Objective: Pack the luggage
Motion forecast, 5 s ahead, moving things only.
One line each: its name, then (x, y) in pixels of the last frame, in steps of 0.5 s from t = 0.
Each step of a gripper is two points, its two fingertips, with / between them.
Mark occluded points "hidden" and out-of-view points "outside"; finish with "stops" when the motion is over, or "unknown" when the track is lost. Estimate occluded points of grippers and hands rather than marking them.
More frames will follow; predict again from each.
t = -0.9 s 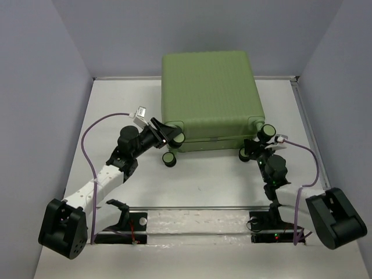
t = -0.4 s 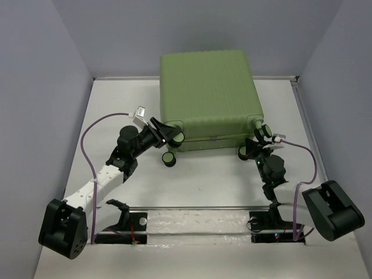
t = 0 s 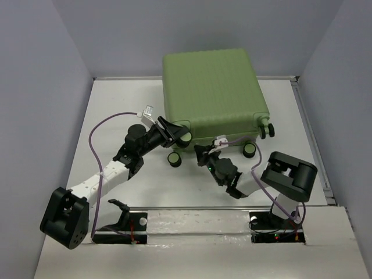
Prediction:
green hard-shell suitcase: (216, 103) (216, 99) (216, 104) (215, 110) (215, 110) (215, 110) (216, 109) (218, 109) (218, 109) (219, 108) (220, 110)
robot's left gripper: (184, 133)/(188, 129) (184, 125)/(186, 119) (191, 136)/(193, 130) (186, 141)/(188, 137) (186, 141)/(188, 137) (184, 140)/(186, 136) (157, 145)/(164, 144) (165, 159)/(173, 160) (171, 154)/(178, 155) (178, 150)/(178, 150) (173, 147)/(173, 147)
robot's right gripper: (194, 145)/(194, 145) (164, 139)/(164, 139) (162, 163)/(172, 160) (180, 169)/(196, 163) (178, 147)/(197, 140) (174, 145)/(186, 139) (180, 146)/(192, 140) (184, 147)/(196, 141) (184, 147)/(195, 141) (185, 145)/(197, 140) (190, 151)/(201, 145)

